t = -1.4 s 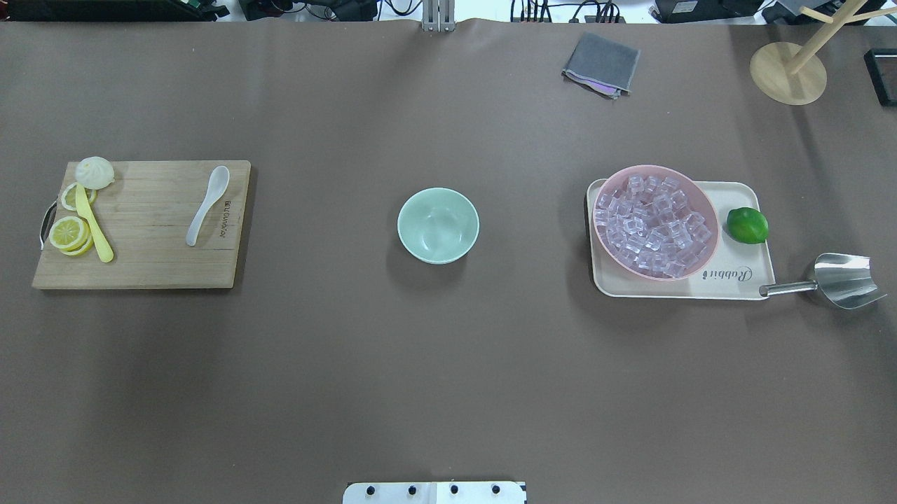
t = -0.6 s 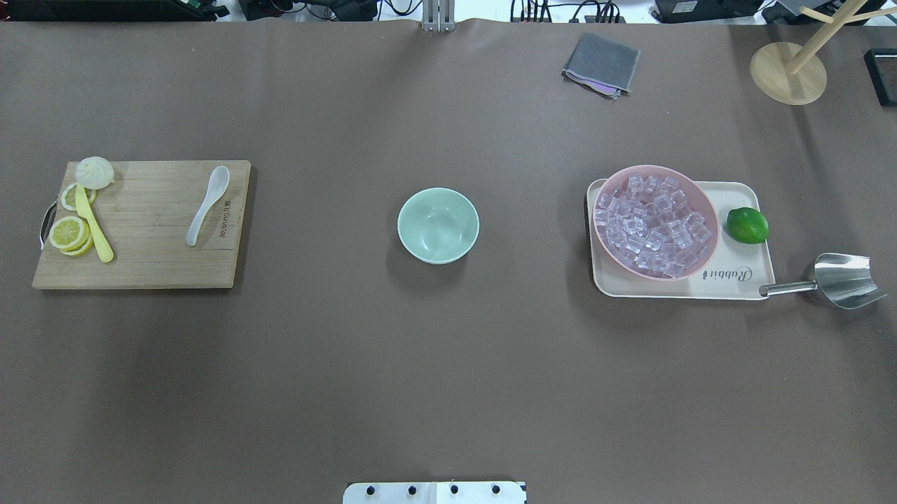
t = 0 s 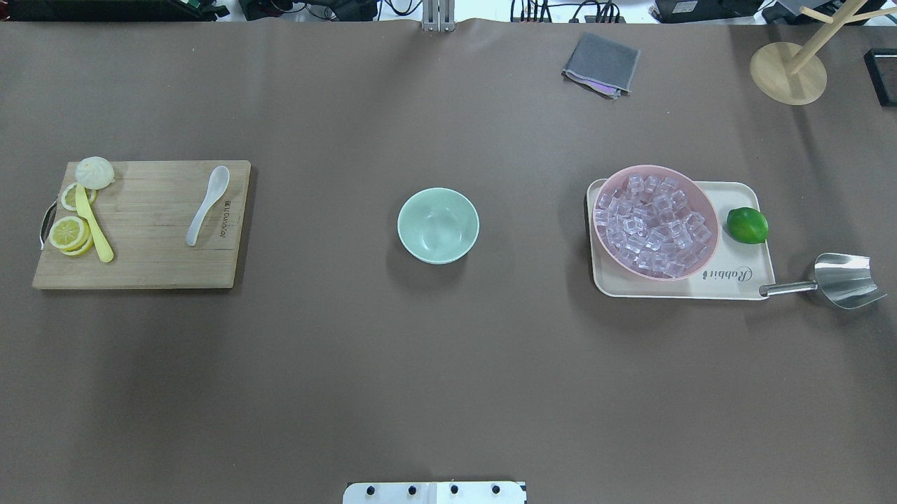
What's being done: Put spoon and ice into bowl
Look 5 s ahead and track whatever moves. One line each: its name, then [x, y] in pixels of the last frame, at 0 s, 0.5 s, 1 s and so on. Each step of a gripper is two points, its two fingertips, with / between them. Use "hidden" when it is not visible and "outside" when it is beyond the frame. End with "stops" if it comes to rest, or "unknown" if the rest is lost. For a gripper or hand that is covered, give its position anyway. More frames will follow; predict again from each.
robot's left gripper: outside outside outside outside outside outside outside outside/[30, 121] [99, 135]/[146, 147] [174, 188]/[220, 199] [188, 205]/[220, 214]
robot's right gripper: outside outside outside outside outside outside outside outside [839, 125]/[888, 117] [803, 124]/[850, 116] [788, 115]/[835, 111]

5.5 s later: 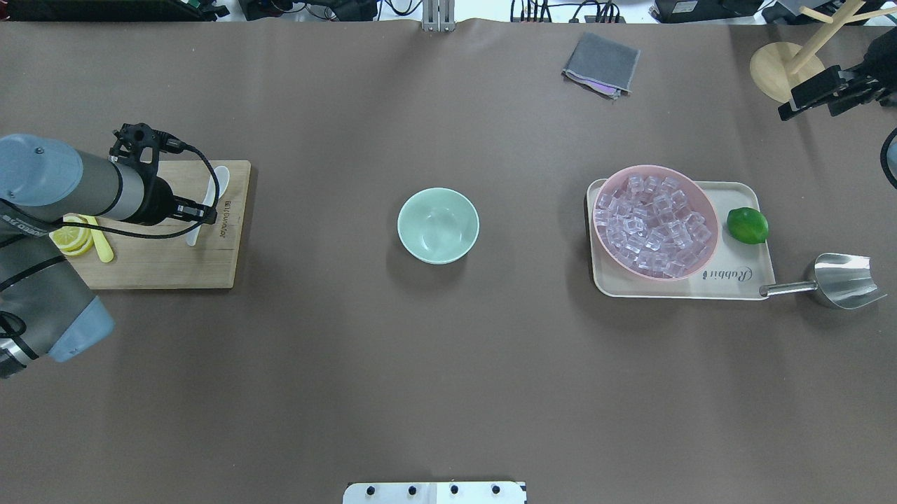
white ceramic spoon: [209, 203] [208, 193] [209, 181] [229, 148] [234, 142] [233, 143] [233, 144] [233, 144] [235, 142] [242, 138] [305, 159]
clear ice cube: [618, 232] [618, 232] [618, 232] [618, 232] [618, 232] [618, 232] [618, 232] [619, 231] [622, 221] [625, 206] [603, 178]
robot's left gripper: [191, 211]/[215, 217] [201, 217]/[209, 219] [200, 196]/[208, 198] [221, 161]/[230, 161] [224, 157]/[233, 157] [224, 157]/[233, 158] [224, 158]/[233, 158] [223, 158]/[232, 159] [226, 157]/[235, 158] [232, 153]/[241, 154] [292, 165]/[301, 165]
robot's right gripper: [781, 116]/[827, 110] [778, 117]/[825, 112] [755, 125]/[801, 119] [668, 184]/[715, 172] [627, 222]/[668, 203] [618, 234]/[658, 214] [613, 240]/[650, 221] [611, 237]/[644, 220] [620, 231]/[631, 226] [625, 214]/[636, 209] [603, 186]/[615, 182]

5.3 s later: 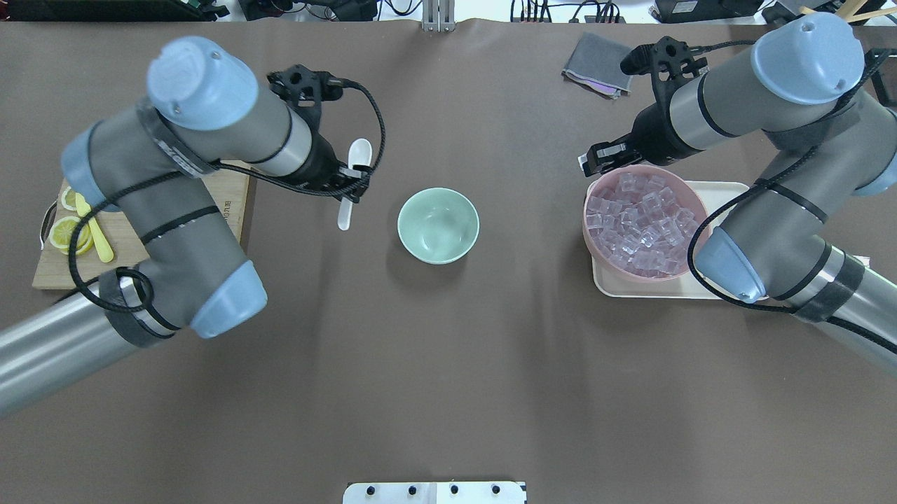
white ceramic spoon: [355, 179] [408, 220] [436, 244] stops
clear ice cube: [583, 161] [556, 156] [521, 169] [466, 207] [432, 232] [434, 229] stops
robot's left gripper: [348, 197]/[358, 198] [415, 238]/[424, 238] [405, 221]/[441, 222] [273, 126]/[324, 137] [223, 106]/[275, 118] [216, 105]/[267, 117] [177, 105]/[228, 119] [66, 91]/[121, 106] outside outside outside
robot's right gripper: [584, 173]/[596, 170] [552, 163]/[564, 161] [531, 177]/[543, 175] [466, 217]/[479, 215] [443, 238]/[455, 235] [416, 220]/[460, 217] [524, 175]/[583, 173] [746, 169]/[808, 151] outside outside outside

